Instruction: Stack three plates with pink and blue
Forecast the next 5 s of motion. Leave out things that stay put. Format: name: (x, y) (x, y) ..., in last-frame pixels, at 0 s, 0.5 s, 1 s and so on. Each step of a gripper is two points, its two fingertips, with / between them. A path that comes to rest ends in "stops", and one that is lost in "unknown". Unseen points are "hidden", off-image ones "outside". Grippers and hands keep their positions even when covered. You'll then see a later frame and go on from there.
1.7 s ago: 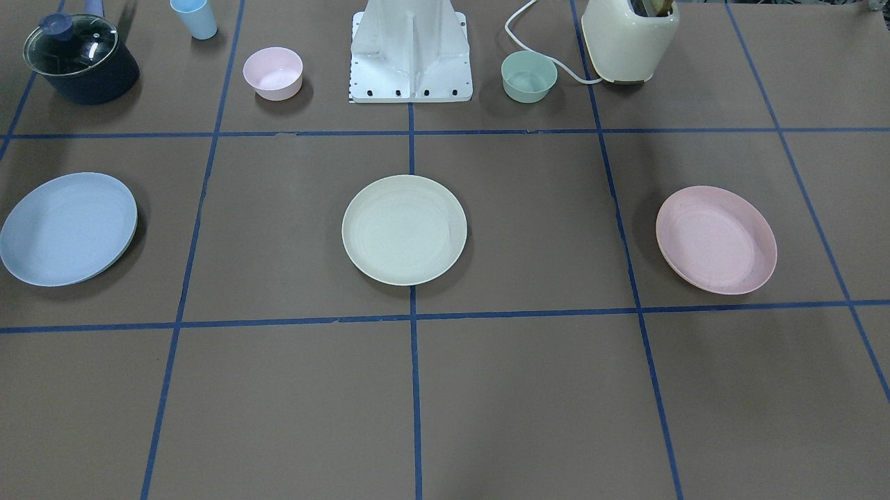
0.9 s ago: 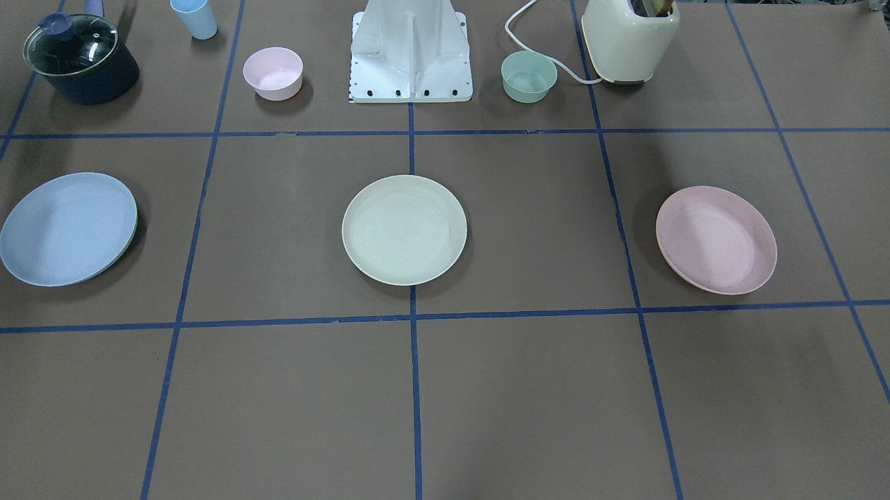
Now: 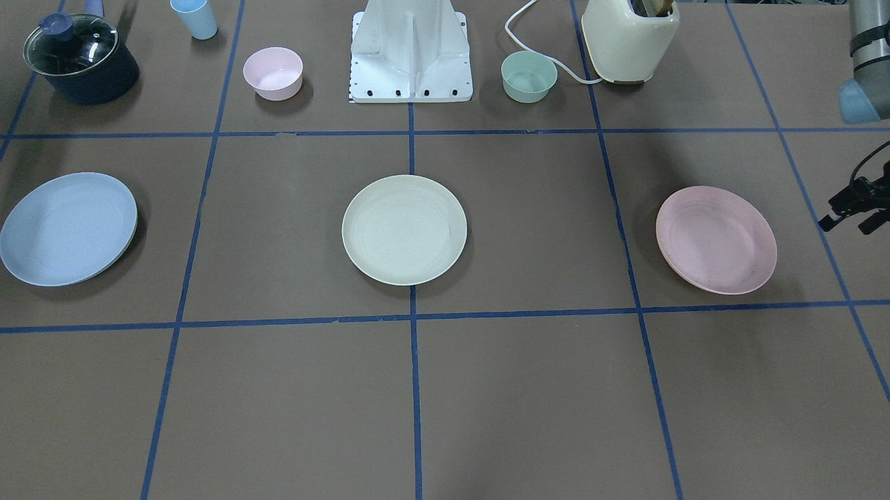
pink plate: (716, 240) (716, 240) (716, 240) (714, 237) (709, 230) (704, 223) (683, 229) (640, 242) (544, 236) (474, 228) (437, 220)
robot's left gripper: (861, 232)/(823, 228) (815, 239)/(778, 238) (797, 242)/(762, 241) (771, 242)/(750, 241) (759, 238)/(756, 238) (759, 215)/(756, 215) (748, 229)/(747, 229) (705, 234)/(703, 234) (622, 225)/(620, 225) (524, 214)/(522, 214) (490, 203)/(488, 203)
robot's right gripper: outside outside outside outside outside outside outside (15, 251)/outside (24, 241)/outside (20, 242)/outside (11, 242)/(8, 242)

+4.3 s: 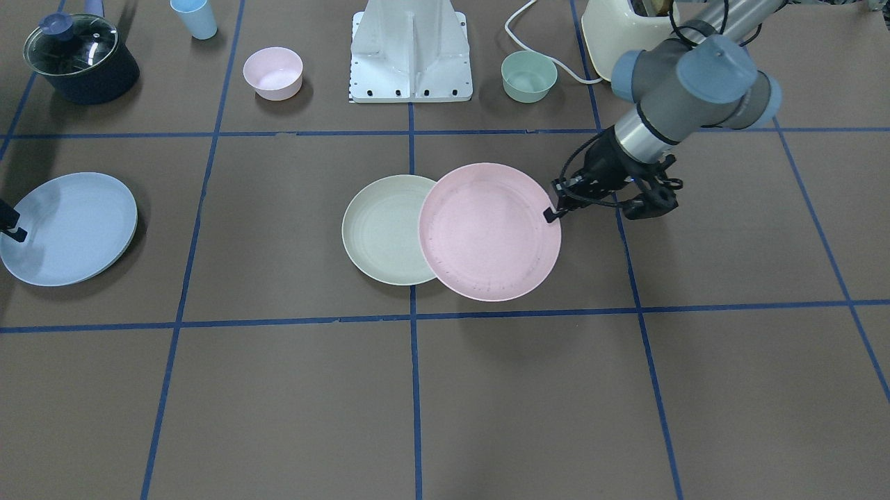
pink plate: (489, 232) (453, 223) (416, 215) (404, 218) (402, 225) stops
blue plate: (68, 229) (74, 227) (79, 226) (78, 219) (75, 210) (119, 208) (224, 212) (320, 216) (359, 211) (398, 206) (402, 213)
robot's left gripper: (553, 219)/(551, 219) (504, 209)/(502, 209) (469, 197)/(467, 198) (462, 199)/(458, 200) (472, 198)/(451, 202) (516, 183)/(474, 186) (600, 185)/(554, 182) (702, 199)/(649, 191) (745, 204)/(690, 194) stops
robot's right gripper: (24, 240)/outside (10, 243)/(7, 244) (16, 236)/(14, 236) (4, 225)/(2, 225) (0, 218)/outside (25, 210)/(23, 211) (136, 212)/(134, 213) (269, 214)/(267, 214) (333, 199)/(331, 199) (341, 202)/(339, 202) (340, 210)/(337, 211)

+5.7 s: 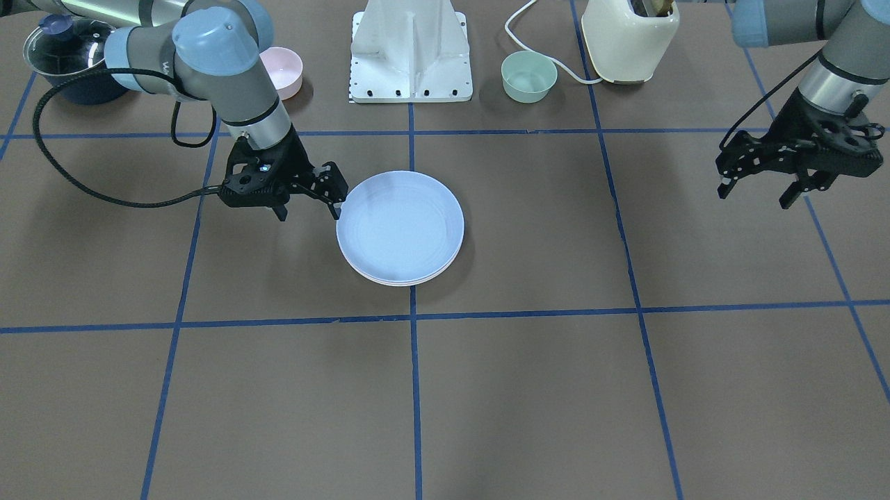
robot's left gripper: (780, 206)/(722, 196) outside/(838, 203) outside outside outside outside outside outside outside stops
robot's right gripper: (332, 220)/(288, 221) (220, 226)/(157, 232) (30, 211)/outside outside outside outside outside outside outside stops

